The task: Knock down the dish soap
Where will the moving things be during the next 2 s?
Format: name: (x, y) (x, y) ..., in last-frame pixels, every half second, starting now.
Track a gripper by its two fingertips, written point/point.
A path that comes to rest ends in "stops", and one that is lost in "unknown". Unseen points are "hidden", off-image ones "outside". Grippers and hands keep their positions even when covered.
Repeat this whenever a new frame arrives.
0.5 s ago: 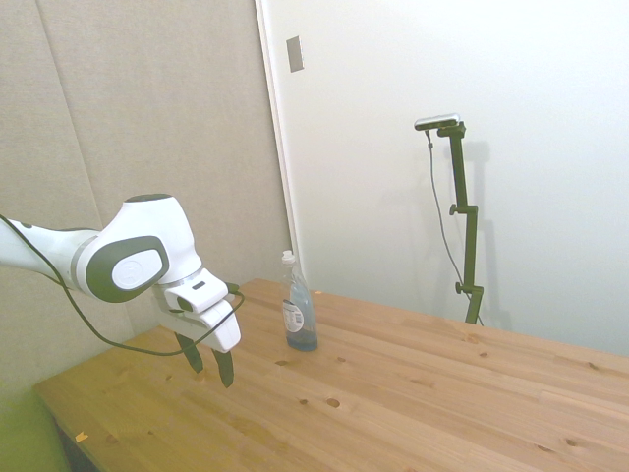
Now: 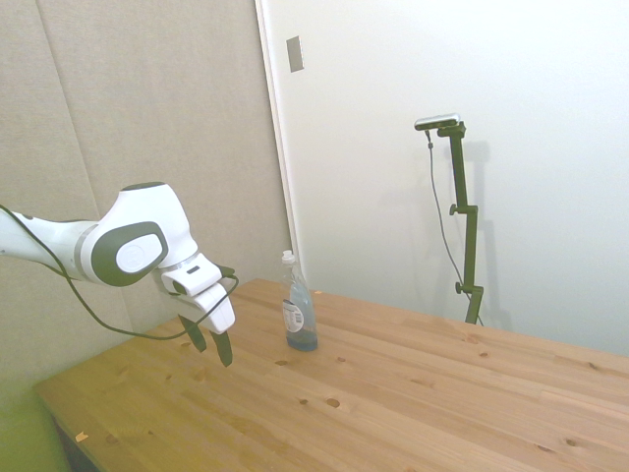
dish soap bottle: (299, 311) (299, 311) (299, 311) (304, 311) (325, 311)
robot gripper: (202, 351)/(227, 366) (231, 334)/(249, 343) (260, 317)/(272, 321) (290, 302)/(296, 301) (317, 297)/(322, 295)

